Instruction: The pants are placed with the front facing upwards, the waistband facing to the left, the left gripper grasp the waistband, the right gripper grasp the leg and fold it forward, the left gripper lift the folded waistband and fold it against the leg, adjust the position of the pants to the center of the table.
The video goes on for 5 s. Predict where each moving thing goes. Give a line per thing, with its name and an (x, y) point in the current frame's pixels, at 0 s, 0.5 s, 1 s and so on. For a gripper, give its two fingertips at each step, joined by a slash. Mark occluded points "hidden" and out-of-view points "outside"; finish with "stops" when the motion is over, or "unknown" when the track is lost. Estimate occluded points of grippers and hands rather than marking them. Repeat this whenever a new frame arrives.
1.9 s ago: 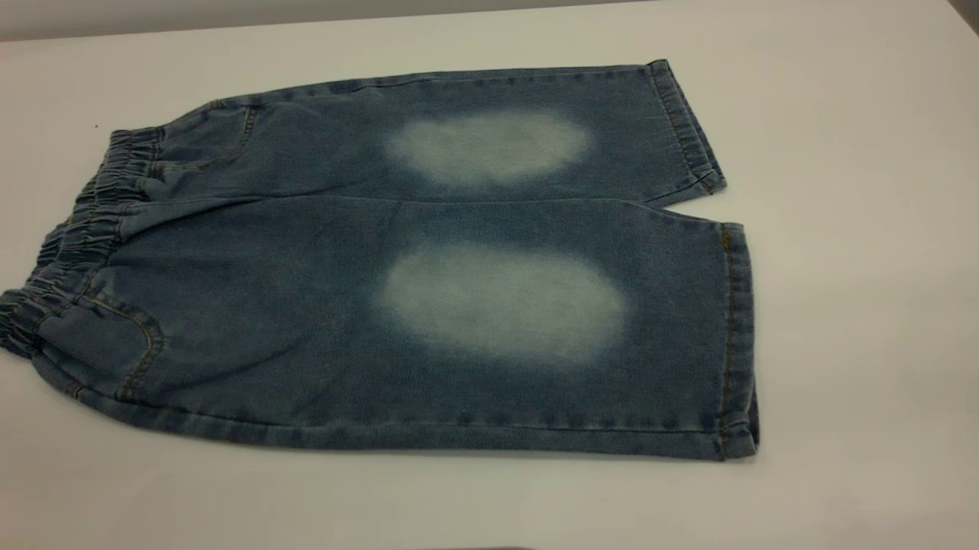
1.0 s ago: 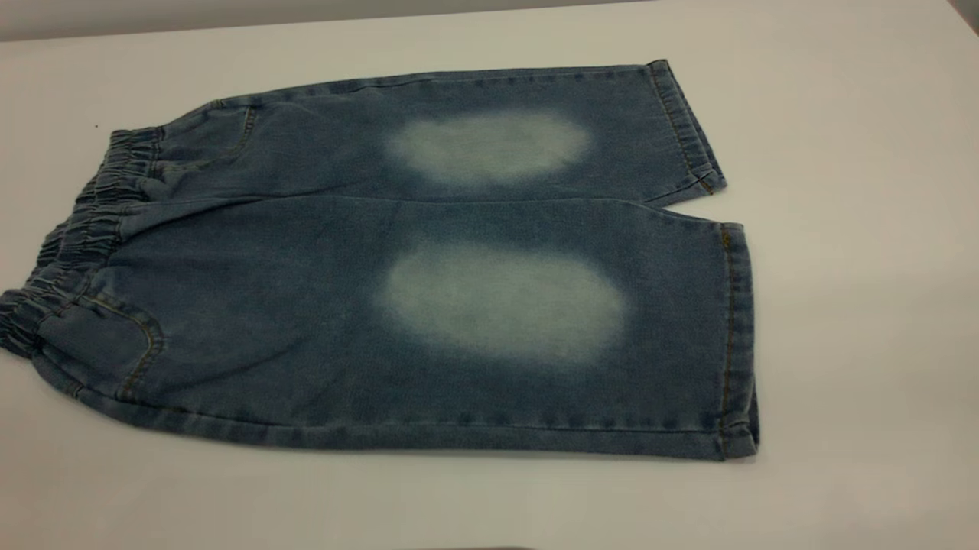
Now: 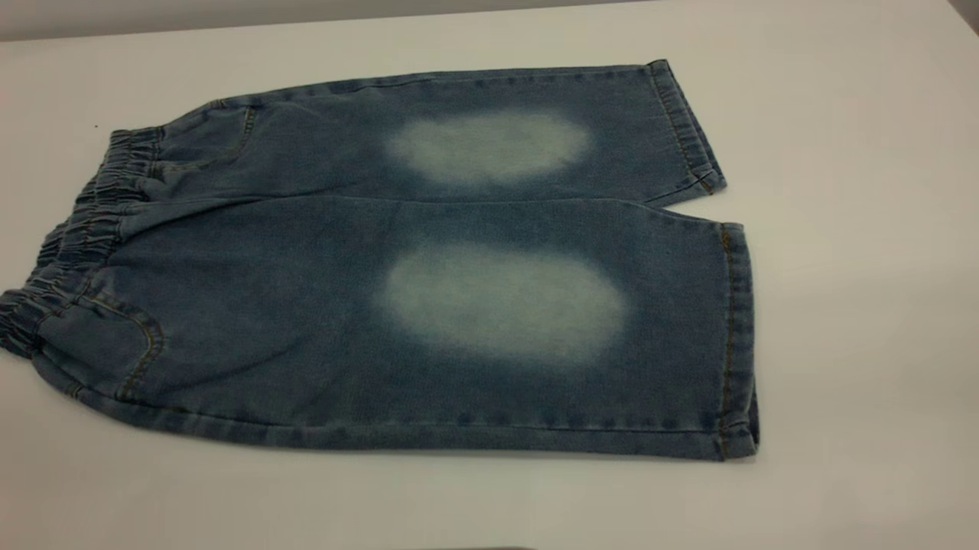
blue denim pants: (401, 263) (401, 263) (401, 263) (401, 263) (402, 263) (406, 264) (410, 264) (407, 260) (407, 260) (403, 258) (380, 246)
robot's left gripper: outside outside outside outside outside/(56, 303) (16, 350)/(76, 332) (77, 301)/(88, 298) (64, 235)/(75, 233) (62, 239)/(74, 236) (62, 239)/(74, 236) (58, 248)/(70, 245)
robot's right gripper: outside outside outside (860, 147)/(933, 169) (850, 127)/(921, 152) (841, 136)/(912, 165) (780, 306)/(849, 344) (732, 415)/(798, 454) (649, 422)/(712, 464) (625, 392)/(673, 429) (584, 343)/(587, 347)

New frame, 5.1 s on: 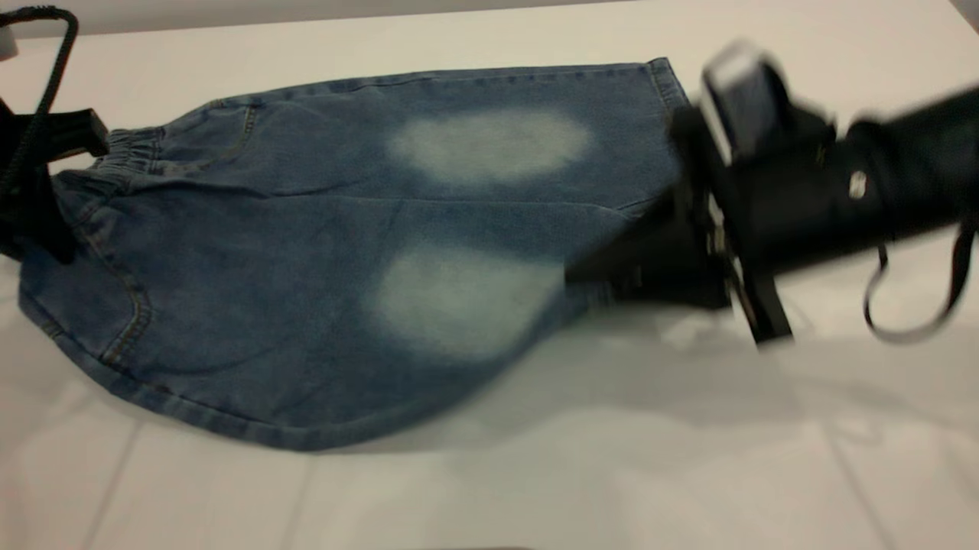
blue denim pants: (372, 241) (372, 189) (390, 131) (392, 129) (392, 125) (389, 127) (387, 132) stops
robot's left gripper: (51, 255)/(63, 252) (29, 194)/(41, 190) (73, 129)/(82, 122) (143, 117)/(149, 109) (147, 117)/(153, 106) (128, 126)/(161, 89) (109, 69)/(155, 45) (120, 97)/(163, 69) (21, 150)/(64, 117) (48, 215)/(90, 182) (86, 216)/(121, 179)
robot's right gripper: (569, 288)/(571, 292) (571, 48)/(572, 54) (608, 5)/(610, 9) (615, 49)/(616, 53) (608, 42)/(611, 48) (604, 28)/(618, 64) outside/(586, 53) outside/(547, 36) outside/(522, 45) stops

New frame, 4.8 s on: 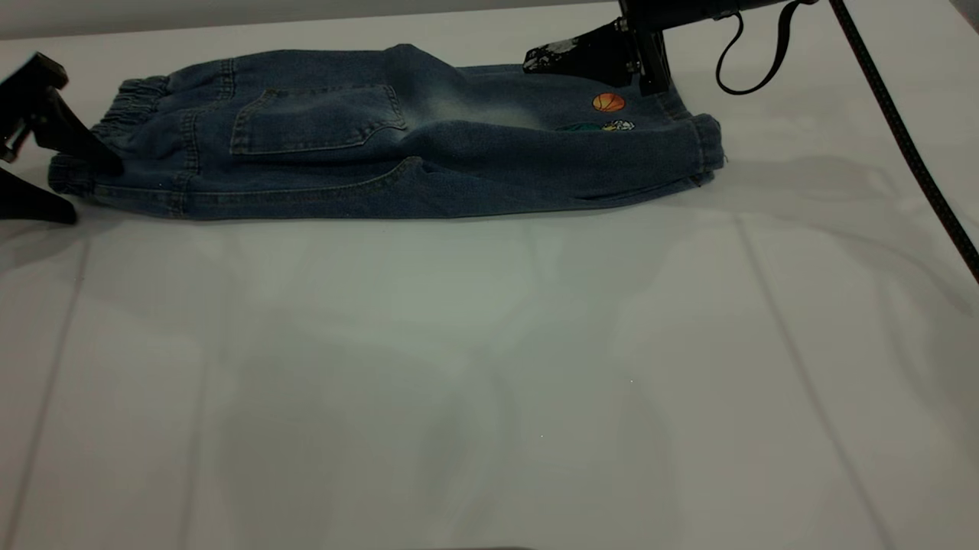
blue denim pants: (385, 137) (388, 133) (390, 129) (394, 125) (411, 125) (446, 129) (488, 137) (508, 145) stops
robot's left gripper: (67, 215)/(106, 180) (99, 196)/(119, 173) (104, 164)/(110, 157) (105, 32)/(112, 26) outside outside (473, 7)/(483, 6) (563, 112)/(583, 111) outside outside outside
robot's right gripper: outside/(525, 48) outside/(527, 49) outside/(469, 40) (367, 113)/(412, 139) (344, 142)/(390, 165) outside outside outside outside outside (501, 152)/(544, 123)

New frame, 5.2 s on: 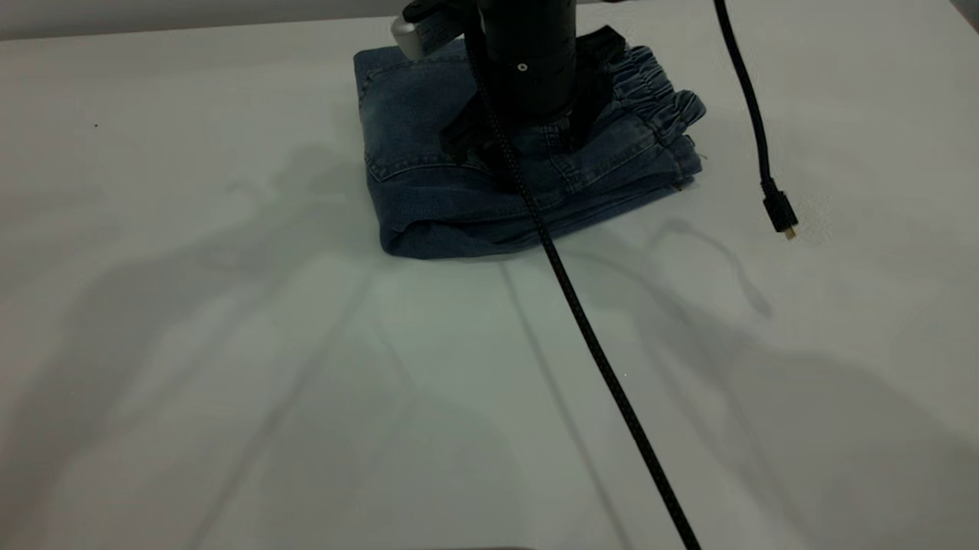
blue denim pants: (516, 147) (474, 196) stops
robot's right gripper: (523, 185)/(567, 157) (440, 240)/(498, 236) (471, 94)/(531, 81) outside outside outside outside outside outside stops

